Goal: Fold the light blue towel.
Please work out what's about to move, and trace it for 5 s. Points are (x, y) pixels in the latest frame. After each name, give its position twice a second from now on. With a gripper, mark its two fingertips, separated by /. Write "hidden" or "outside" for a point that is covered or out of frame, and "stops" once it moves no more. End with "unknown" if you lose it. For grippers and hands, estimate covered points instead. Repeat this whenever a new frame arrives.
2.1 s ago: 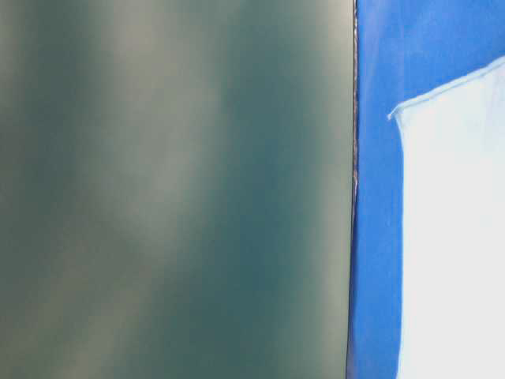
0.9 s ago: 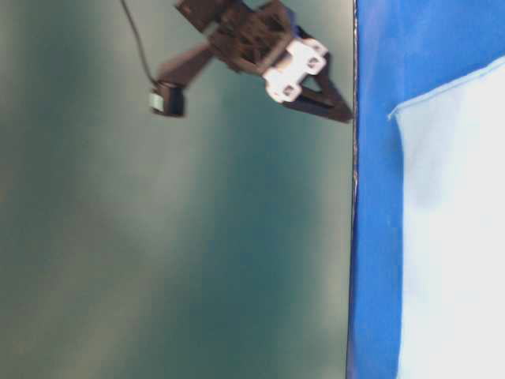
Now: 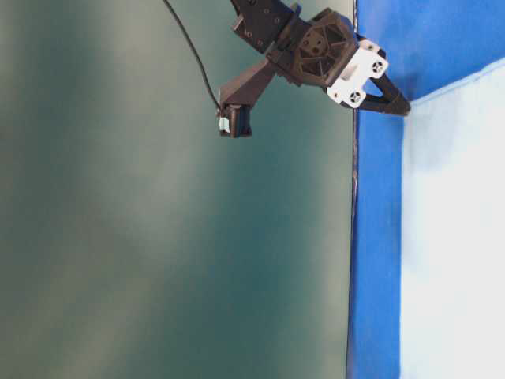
light blue towel: (456, 229) (455, 231) (448, 229) (463, 218) (478, 208) (488, 201) (488, 201) (488, 201) (488, 207) (489, 217) (483, 215)
right gripper: (405, 113)/(409, 111) (404, 115)/(408, 113) (370, 118)/(374, 116) (417, 91)/(422, 87) (464, 64)/(471, 57) (485, 56)/(493, 48) (465, 77)/(473, 70) (446, 98)/(453, 92) (461, 108)/(468, 102) (483, 105)/(490, 100) (469, 102)/(474, 98)

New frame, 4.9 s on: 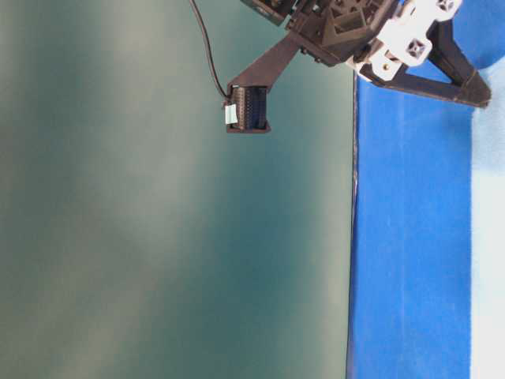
light blue towel: (489, 217) (450, 205) (339, 212) (351, 230) (358, 202) (369, 135) (379, 59) (405, 45) (443, 103) (445, 131) (448, 149)
left gripper: outside outside outside (256, 358)/(261, 364) (246, 256)/(253, 262) (244, 131)/(253, 136) (249, 75)/(259, 80) outside (450, 124)/(469, 131) (447, 163)/(492, 167) (389, 218)/(434, 236)
right gripper: (483, 104)/(488, 99) (390, 92)/(396, 87) (246, 70)/(251, 65) (253, 97)/(258, 93) (246, 139)/(250, 136) (239, 134)/(243, 131) (239, 109)/(243, 106) outside (323, 150)/(327, 147) (334, 167)/(339, 163) (322, 155)/(328, 152)

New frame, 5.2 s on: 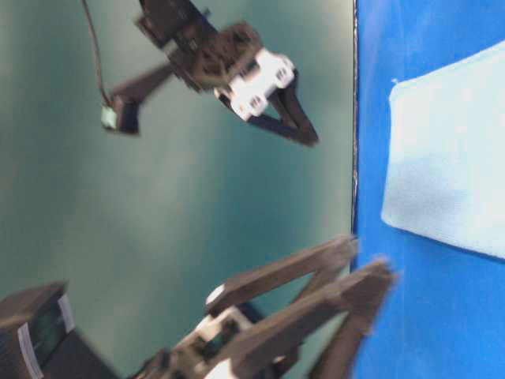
light blue towel: (450, 154) (450, 154) (450, 154) (450, 154) (450, 154) (450, 153) (449, 152) (436, 154) (451, 149) (465, 143) (472, 142)
left gripper: (352, 244)/(391, 272) (255, 311)/(273, 326) (252, 317)/(264, 325) (291, 277)/(299, 282) (356, 223)/(361, 228) (389, 211)/(394, 216) (390, 211)/(394, 214) (358, 213)/(361, 216) (404, 224)/(409, 229) (450, 235)/(458, 243) (482, 243)/(488, 250)
right gripper: (312, 144)/(317, 141) (271, 45)/(281, 40) (276, 34)/(284, 30) (312, 66)/(317, 62) (369, 106)/(373, 103) (396, 113)/(401, 109) (392, 112)/(396, 109) (364, 108)/(368, 105) (400, 85)/(405, 81) (436, 61)/(442, 57) (472, 54)/(478, 49)

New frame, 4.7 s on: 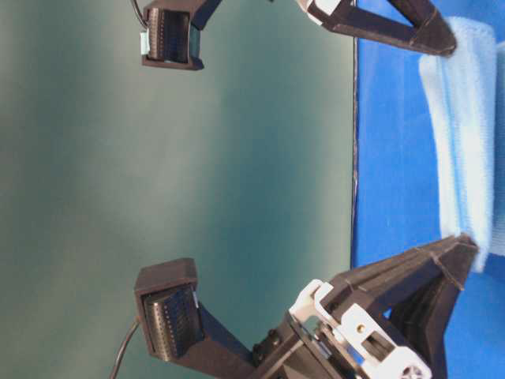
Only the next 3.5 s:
left gripper: (466, 239)/(474, 247) (491, 244)/(496, 251) (465, 243)/(491, 267) (380, 247)/(422, 270) (254, 340)/(260, 377) outside outside outside
right gripper: (448, 53)/(454, 48) (484, 54)/(490, 49) (472, 43)/(491, 34) (401, 31)/(428, 16) outside outside outside outside

